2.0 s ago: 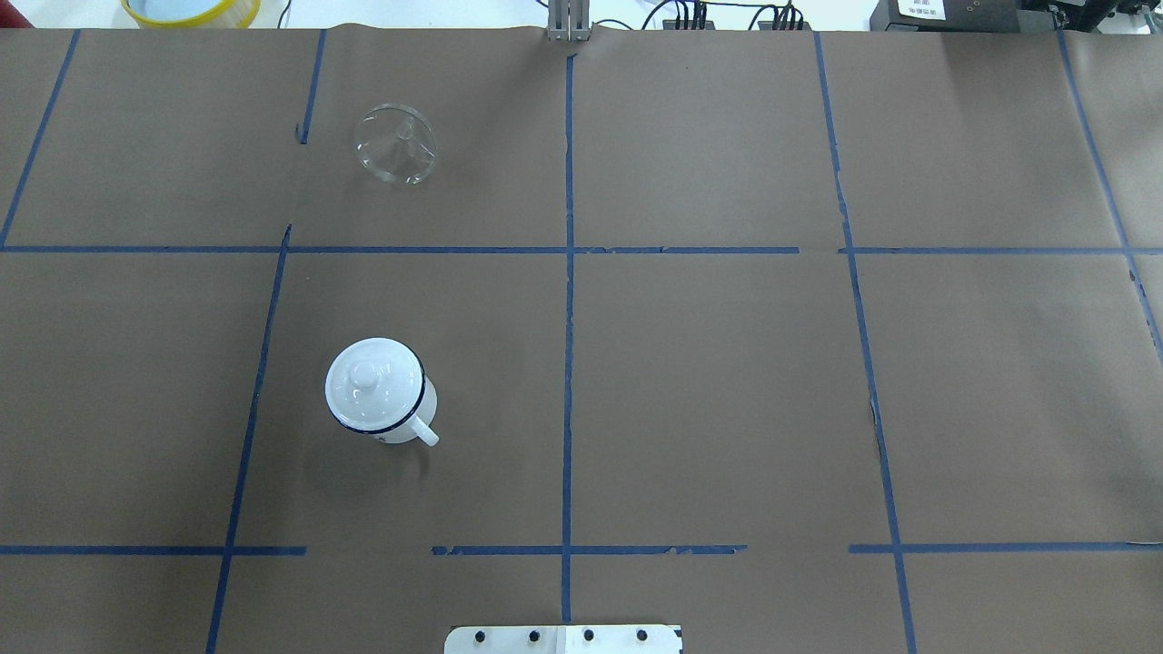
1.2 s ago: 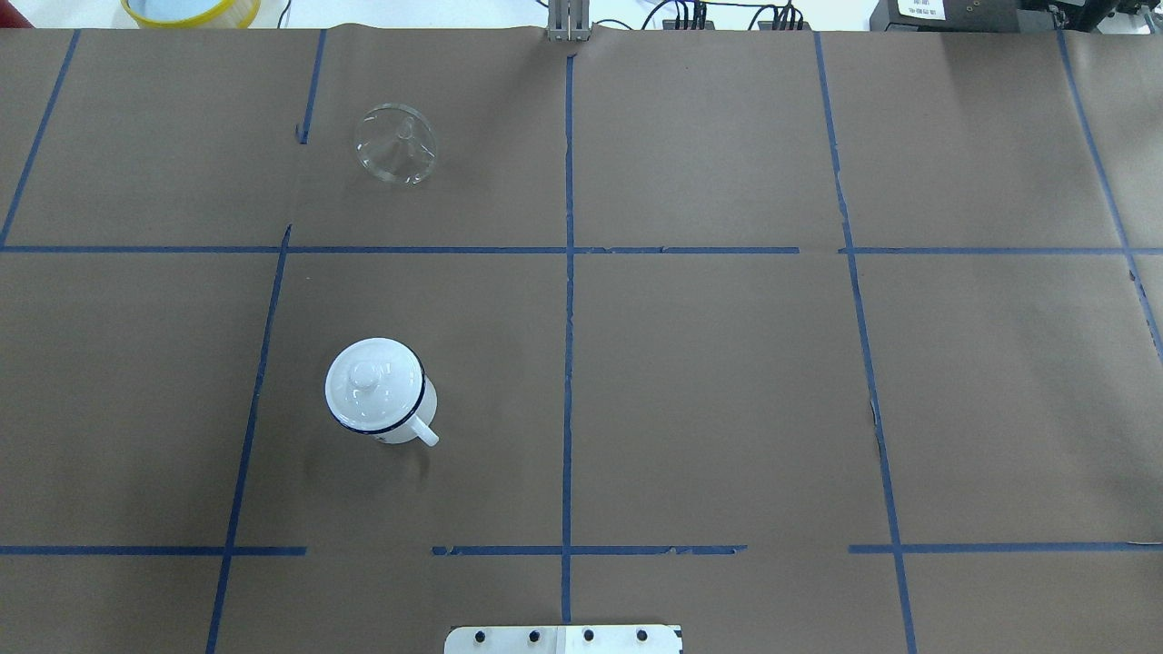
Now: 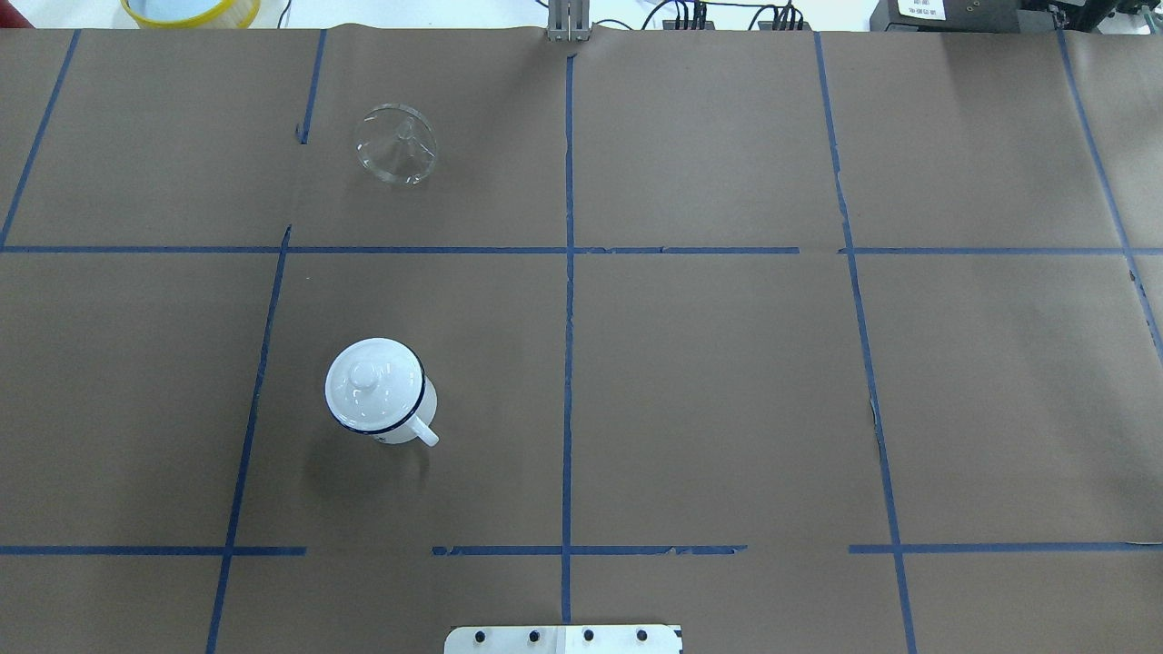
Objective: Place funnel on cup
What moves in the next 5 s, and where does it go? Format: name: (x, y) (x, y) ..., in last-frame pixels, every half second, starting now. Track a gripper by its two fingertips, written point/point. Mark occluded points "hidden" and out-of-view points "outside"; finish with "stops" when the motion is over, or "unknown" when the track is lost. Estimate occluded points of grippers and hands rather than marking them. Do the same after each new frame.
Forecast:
white round lid with knob: (374, 383) (374, 383) (374, 383) (374, 383) (374, 383) (374, 383) (374, 383) (369, 383) (355, 380) (295, 421) (281, 441)
robot's left gripper: outside (141, 249)/(211, 240) (279, 295)/(356, 281) (327, 353)/(404, 336) (338, 370)/(411, 354) (334, 377)/(407, 362) (334, 381)/(400, 367) (348, 383)/(376, 377) (340, 376)/(369, 370) (257, 397)/(282, 395) (243, 407)/(243, 407)

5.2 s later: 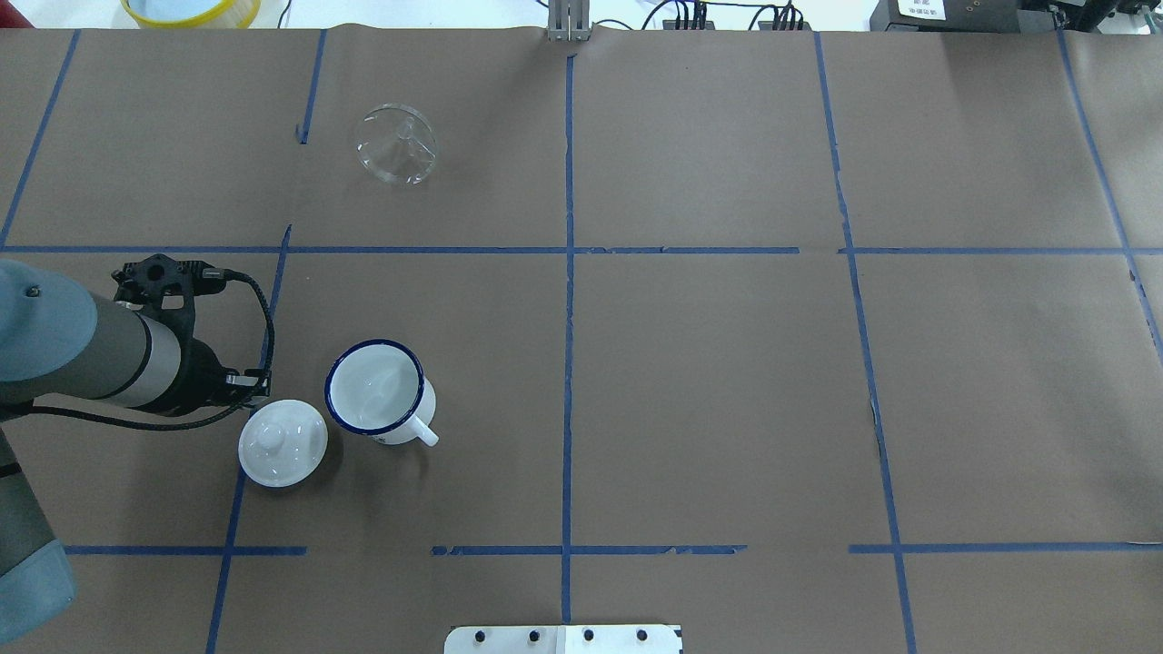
clear glass funnel: (396, 145) (396, 145) (396, 145) (396, 145) (396, 145) (396, 145) (396, 145) (395, 141) (378, 73) (332, 113) (316, 236)
robot's left gripper: (248, 400)/(249, 400) (241, 392)/(265, 391) (202, 327)/(277, 314) (249, 266)/(324, 244) (327, 186)/(373, 128) (372, 124)/(383, 56) (388, 133)/(395, 68) (393, 117)/(397, 90) (376, 39)/(376, 36) (347, 60)/(348, 57) (346, 233)/(349, 231)

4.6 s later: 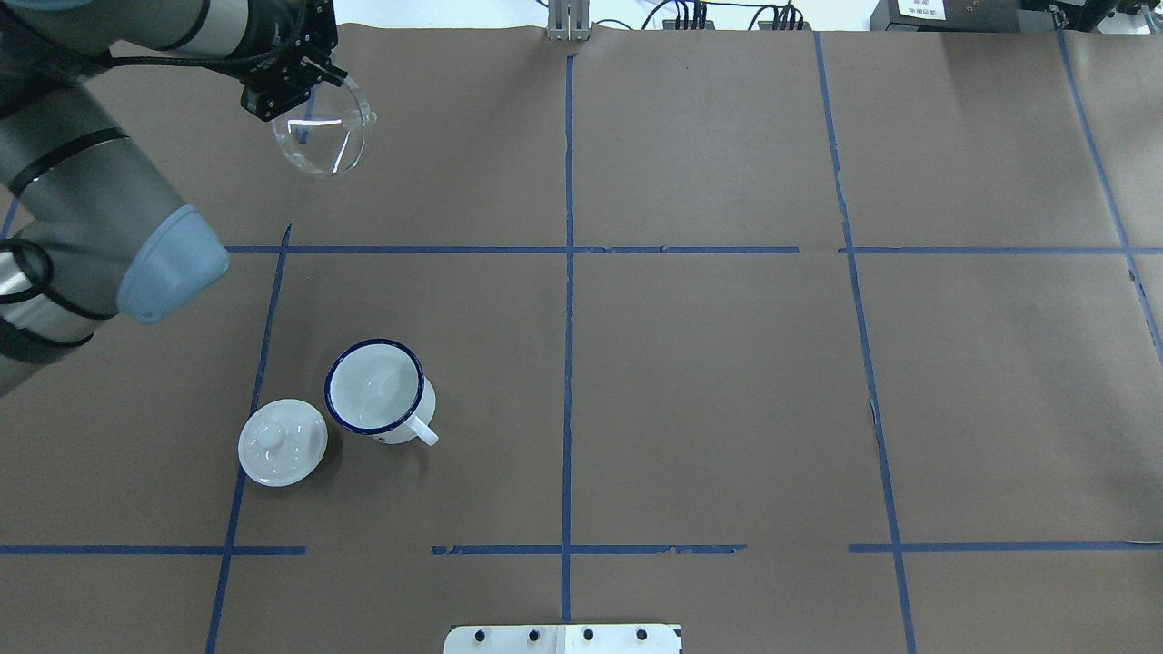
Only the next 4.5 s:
clear glass funnel: (322, 124) (314, 268) (323, 342) (345, 359) (367, 376) stops
robot's left gripper: (338, 89)/(339, 86) (349, 263)/(351, 260) (366, 298)/(369, 297) (408, 345)/(411, 344) (416, 372)/(419, 371) (386, 373)/(426, 355) (260, 258)/(345, 238) outside/(47, 169) outside outside

